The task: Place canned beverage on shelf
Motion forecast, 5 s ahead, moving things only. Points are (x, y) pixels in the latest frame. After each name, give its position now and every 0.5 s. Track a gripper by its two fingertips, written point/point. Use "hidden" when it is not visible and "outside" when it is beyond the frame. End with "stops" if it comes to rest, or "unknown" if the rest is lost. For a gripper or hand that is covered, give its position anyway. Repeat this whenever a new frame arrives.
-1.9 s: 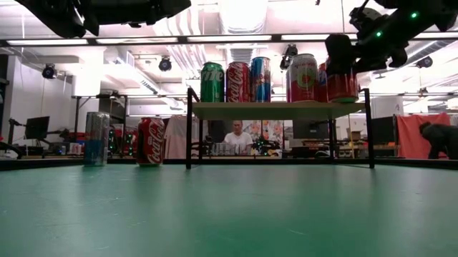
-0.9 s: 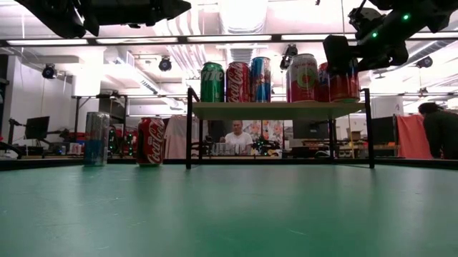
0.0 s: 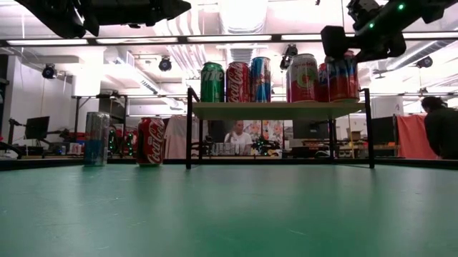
robot's left gripper: (174, 11)/(190, 7) (174, 11)/(190, 7) (174, 11)/(190, 7) (172, 2)/outside stops
robot's right gripper: (325, 62)/(350, 62) (322, 44)/(347, 45) (306, 5)/(323, 15) (298, 19)/(313, 27) (349, 39)/(349, 39) (360, 46)/(360, 46) (356, 54)/(356, 54) (351, 54)/(351, 54) (351, 54)/(351, 54) (354, 55)/(354, 55) (350, 60)/(350, 60)

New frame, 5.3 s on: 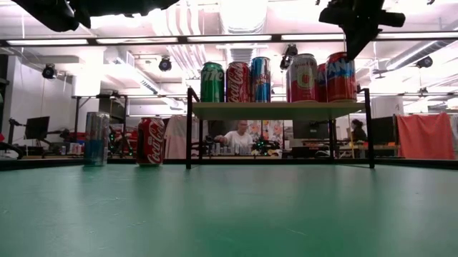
robot's left gripper: outside outside (172, 0)/outside (185, 3)/outside outside outside (162, 47)/(165, 44) (161, 76)/(165, 80) (157, 105)/(162, 110) (157, 118)/(162, 123) (155, 126)/(160, 132)
robot's right gripper: (350, 60)/(350, 60) (349, 59)/(349, 59) (337, 38)/(337, 38) (291, 6)/(291, 6) (300, 21)/(300, 21) (343, 20)/(343, 21) (371, 18)/(371, 18) (340, 34)/(340, 34) (333, 38)/(333, 38) (332, 38)/(332, 38) (328, 36)/(328, 36)

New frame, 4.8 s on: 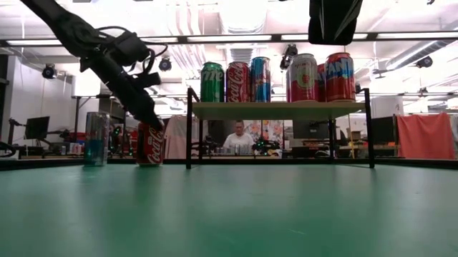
red Coca-Cola can: (150, 141) (150, 141) (147, 134) (148, 105) (153, 68) (158, 39) (175, 29) (189, 22) (202, 16) (206, 21) (207, 28)
robot's left gripper: (156, 124)/(161, 130) (154, 127)/(158, 132) (151, 120)/(157, 123) (148, 94)/(154, 91) (156, 58)/(156, 46) (163, 25)/(158, 6) (179, 18)/outside (185, 10)/outside outside outside outside
robot's right gripper: (328, 36)/(328, 36) (324, 34)/(324, 35) (319, 36)/(319, 36) (284, 27)/(284, 27) (235, 23)/(235, 23) (212, 2)/(213, 2) outside/(207, 17) (183, 6)/(201, 33) (181, 6)/(198, 30) (184, 14)/(200, 33) (188, 24)/(205, 37)

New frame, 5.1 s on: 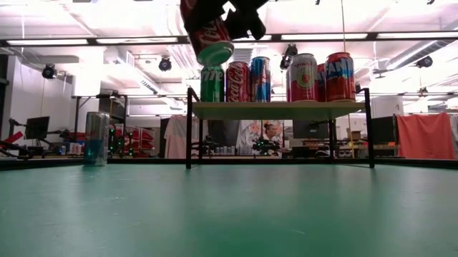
red Coca-Cola can: (208, 30) (225, 41) (237, 54) (241, 65) (241, 72) (241, 74) stops
robot's right gripper: (189, 29)/(206, 41) (201, 37)/(221, 46) (224, 59)/(247, 63) (226, 65)/(249, 69) (227, 79)/(250, 80) (229, 81)/(252, 82) stops

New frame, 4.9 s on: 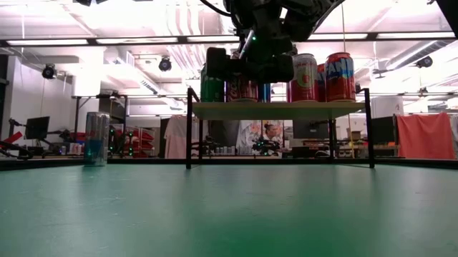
robot's right gripper: (230, 81)/(255, 83) (230, 81)/(255, 83) (230, 80)/(255, 82) (230, 77)/(255, 79) (230, 75)/(255, 77) (229, 74)/(254, 76) (229, 72)/(253, 74) (228, 70)/(253, 72) (227, 66)/(252, 68) (227, 64)/(252, 66) (227, 57)/(251, 59)

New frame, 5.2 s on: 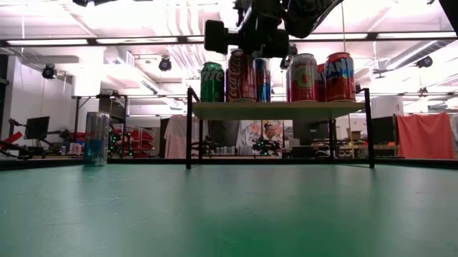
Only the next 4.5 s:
robot's left gripper: outside outside outside outside outside (172, 15)/(178, 8) (213, 38)/(214, 37) (221, 58)/(221, 59) (228, 64)/(228, 64) (224, 66)/(224, 66)
robot's right gripper: (227, 54)/(251, 56) (220, 26)/(244, 30) outside outside outside (278, 40)/(278, 40) (261, 52)/(261, 52) (259, 55)/(259, 55) (256, 56)/(256, 56) (259, 60)/(259, 60)

